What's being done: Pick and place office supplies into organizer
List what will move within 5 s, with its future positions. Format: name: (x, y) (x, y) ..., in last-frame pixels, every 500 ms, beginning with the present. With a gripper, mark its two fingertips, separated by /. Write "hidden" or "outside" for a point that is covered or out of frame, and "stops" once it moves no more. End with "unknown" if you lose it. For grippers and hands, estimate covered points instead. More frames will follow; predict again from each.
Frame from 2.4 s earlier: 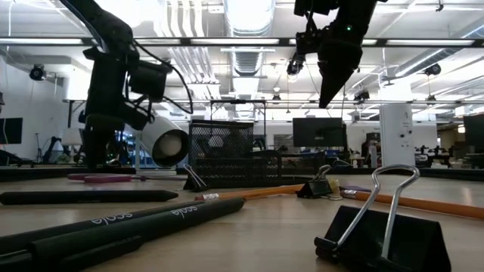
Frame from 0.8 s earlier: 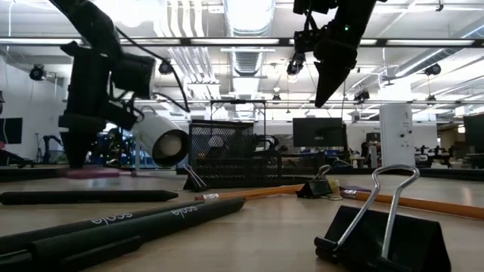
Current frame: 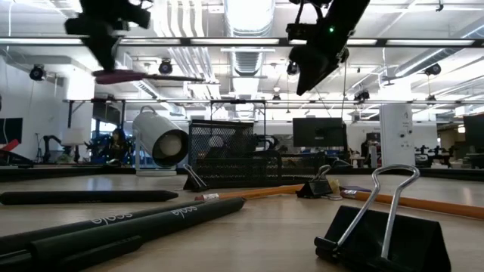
pink-handled scissors: (147, 77) (179, 95) (201, 82) (191, 98) (179, 107) (172, 115) (154, 161) (147, 179) (147, 179) (148, 179) (146, 157)
robot's left gripper: (113, 74)/(113, 74) (158, 82)/(158, 82) (180, 73)/(180, 73) (172, 79)/(172, 79) (167, 85)/(167, 85) (174, 85)/(171, 86) (169, 90)/(167, 91) (138, 139)/(141, 136) (134, 177)/(135, 177) (131, 195)/(131, 196) (138, 153)/(138, 154)
robot's right gripper: (299, 94)/(307, 90) (313, 79)/(323, 76) (328, 89)/(338, 86) (327, 88)/(337, 85) (327, 88)/(337, 85) (327, 88)/(337, 86) (331, 90)/(339, 87) (333, 96)/(339, 94) stops

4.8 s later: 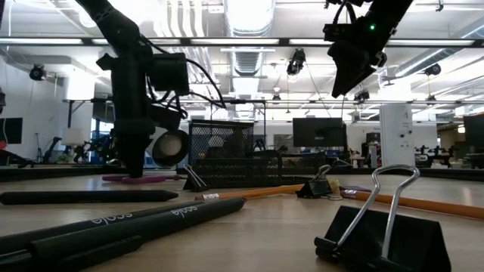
pink-handled scissors: (150, 179) (151, 121) (174, 87) (183, 96) (163, 107) (178, 112) (191, 114) (200, 110) (207, 108) (210, 111) (213, 114)
black mesh desk organizer: (252, 156) (252, 156) (252, 156) (252, 156) (252, 156) (252, 156) (252, 156) (256, 156) (263, 156) stops
robot's left gripper: (138, 183)/(138, 183) (136, 114)/(136, 115) (153, 76)/(152, 77) (163, 91)/(161, 92) (142, 99)/(139, 100) (159, 96)/(156, 97) (180, 91)/(176, 93) (188, 92)/(182, 95) (194, 85)/(186, 88) (196, 88)/(189, 91) (205, 89)/(191, 97)
robot's right gripper: (334, 97)/(341, 95) (334, 96)/(341, 93) (334, 96)/(341, 92) (336, 97)/(343, 93) (335, 96)/(342, 93) (335, 96)/(342, 93) (335, 96)/(342, 92) (337, 98)/(342, 93) (343, 107)/(348, 101) (342, 104)/(347, 98) (341, 103)/(346, 98)

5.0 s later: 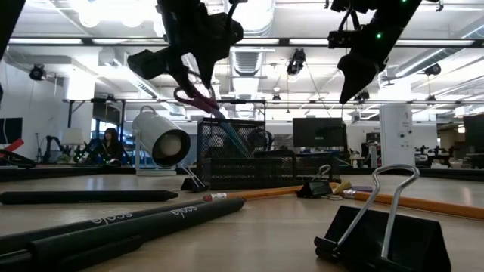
pink-handled scissors: (213, 114) (210, 116) (210, 116) (210, 116) (210, 116) (210, 116) (210, 117) (208, 119) (199, 116) stops
robot's left gripper: (205, 89)/(191, 97) (210, 80)/(190, 92) (222, 54)/(207, 69) (181, 38)/(192, 38) (151, 88)/(168, 84) (159, 96)/(176, 89) (148, 117)/(164, 112) (167, 108)/(181, 96) (153, 103)/(167, 95) (167, 46)/(180, 25) (151, 22)/outside
robot's right gripper: (341, 103)/(346, 98) (341, 102)/(346, 96) (341, 101)/(346, 96) (340, 99)/(345, 94) (333, 96)/(339, 92) (332, 96)/(338, 92) (333, 96)/(339, 92) (334, 98)/(341, 93) (336, 101)/(343, 96) (347, 112)/(343, 114) (378, 98)/(364, 107)

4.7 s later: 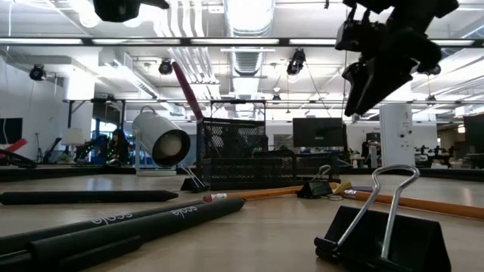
pink-handled scissors: (199, 116) (199, 116) (199, 116) (199, 116) (202, 117) (210, 121) stops
robot's left gripper: (170, 6)/outside (114, 36)/outside (91, 130)/(66, 78) (151, 134)/(155, 118) (178, 147)/(196, 139) (186, 143)/(202, 141) (147, 150)/(164, 126) (165, 163)/(186, 140) (182, 173)/(201, 155) (186, 170)/(194, 162) (182, 173)/(190, 166)
robot's right gripper: (358, 115)/(348, 117) (388, 98)/(379, 111) (441, 141)/(439, 154) (385, 132)/(369, 140) (304, 131)/(308, 138) (286, 126)/(294, 132) (299, 127)/(303, 134) (313, 130)/(317, 137) (315, 131)/(320, 138) stops

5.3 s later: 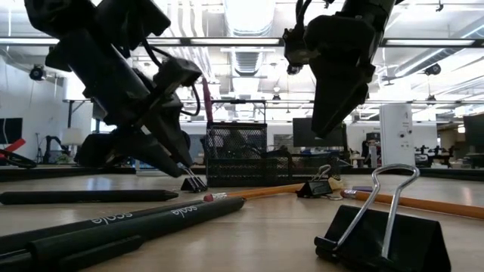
black binder clip: (194, 181) (196, 174) (218, 144) (204, 158) (176, 181) stops
robot's left gripper: (181, 176)/(190, 169) (190, 177)/(196, 173) (220, 132)/(220, 132) (226, 106)/(226, 106) (209, 128)/(209, 128) (185, 145)/(197, 133) (171, 165)/(180, 153) (177, 170)/(184, 156) (174, 178)/(179, 169) (175, 176)/(178, 170) (180, 173)/(183, 166)
robot's right gripper: (315, 132)/(320, 138) (317, 134)/(323, 139) (309, 104)/(315, 110) (310, 61)/(318, 65) (318, 67)/(326, 72) (322, 72)/(330, 77) (328, 76)/(335, 82) (330, 80)/(338, 86) (334, 87)/(342, 92) stops

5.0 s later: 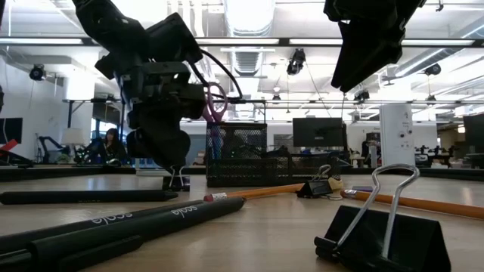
black binder clip: (176, 181) (177, 180) (182, 170) (207, 133) (224, 130) (223, 156) (221, 172) stops
robot's left gripper: (180, 173)/(183, 166) (179, 171)/(181, 168) (185, 160)/(185, 160) (211, 113)/(211, 113) (229, 118)/(229, 118) (228, 140)/(228, 140) (225, 142)/(233, 135) (241, 113)/(248, 92) (205, 63)/(211, 30) (143, 58)/(143, 30) (126, 64)/(125, 40)
robot's right gripper: (334, 87)/(342, 92) (334, 87)/(342, 92) (334, 87)/(342, 92) (335, 88)/(342, 92) (337, 91)/(344, 95) (339, 93)/(346, 96) (341, 94)/(348, 97) (359, 92)/(360, 98) (397, 115)/(361, 107) (353, 157)/(324, 145) (345, 177)/(317, 162)

